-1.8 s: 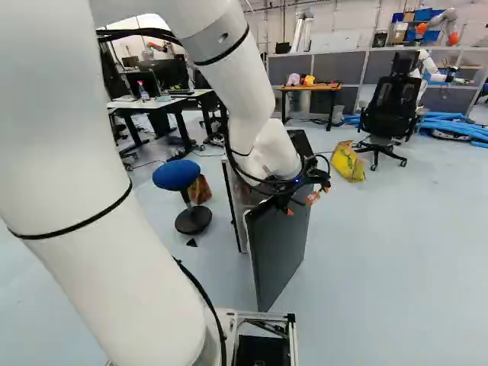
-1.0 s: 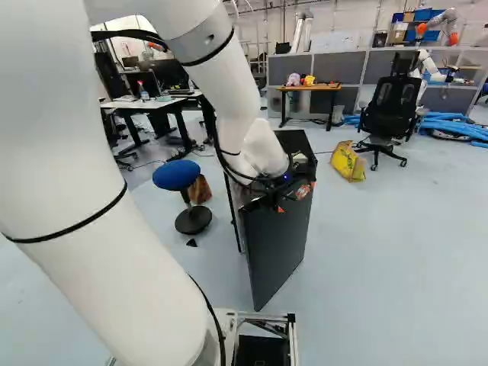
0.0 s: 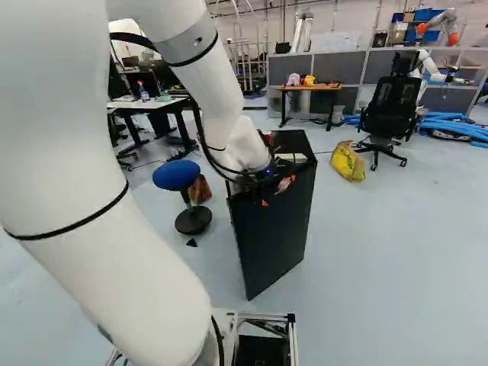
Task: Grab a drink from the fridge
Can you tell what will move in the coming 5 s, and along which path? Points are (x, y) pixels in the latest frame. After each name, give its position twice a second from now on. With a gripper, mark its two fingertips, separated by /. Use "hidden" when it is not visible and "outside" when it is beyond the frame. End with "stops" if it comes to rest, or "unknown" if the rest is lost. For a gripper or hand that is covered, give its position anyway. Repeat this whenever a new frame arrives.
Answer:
black fridge door: (271, 231) (268, 226) (268, 222) (268, 220) (267, 218) (267, 216) (267, 213) (268, 211) stops
robot's right gripper: (270, 203)/(296, 181) (262, 200)/(288, 180) (256, 199)/(285, 184) (251, 197)/(281, 187) (246, 195)/(277, 191) (245, 192)/(275, 187) (245, 188)/(274, 183) (245, 184)/(274, 180) (245, 181)/(273, 178) stops

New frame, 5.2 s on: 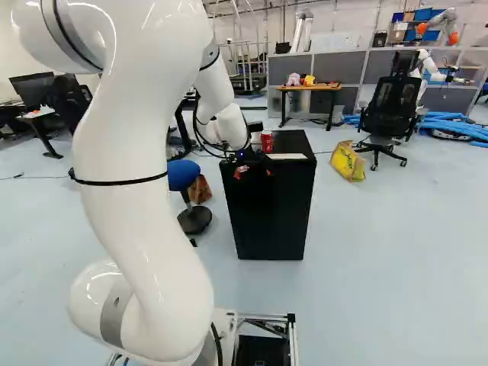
robot's right gripper: (244, 178)/(272, 175) (244, 175)/(271, 172) (243, 179)/(271, 176) (240, 182)/(269, 179) (237, 179)/(267, 177) (236, 173)/(266, 172) (235, 162)/(265, 162) (236, 153)/(266, 154) (239, 146)/(269, 147) (243, 141)/(272, 141) (246, 140)/(275, 141)

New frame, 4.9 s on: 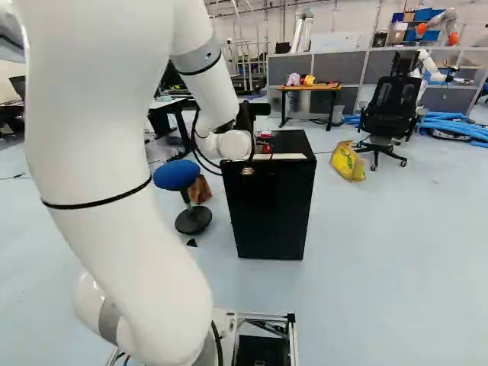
red soda can: (266, 142) (266, 142) (266, 142) (266, 142) (266, 142) (266, 141) (266, 140) (266, 135) (264, 135) (258, 137) (248, 141)
robot's right gripper: (245, 140)/(274, 141) (249, 140)/(277, 141) (252, 140)/(280, 141) (256, 139)/(283, 141) (259, 141)/(285, 143) (263, 141)/(281, 142) (267, 138)/(277, 139) (267, 132)/(277, 133) (265, 133)/(276, 133) (259, 135)/(270, 135) (248, 140)/(260, 140)

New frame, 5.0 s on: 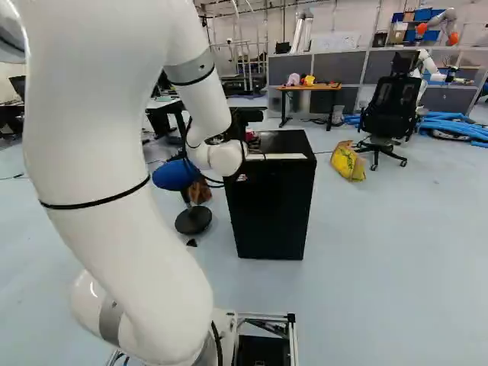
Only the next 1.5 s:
red soda can: (248, 141) (239, 151) (230, 162) (221, 172)
robot's right gripper: (248, 140)/(260, 140) (236, 151)/(247, 151) (227, 162)/(239, 163) (222, 171)/(235, 171)

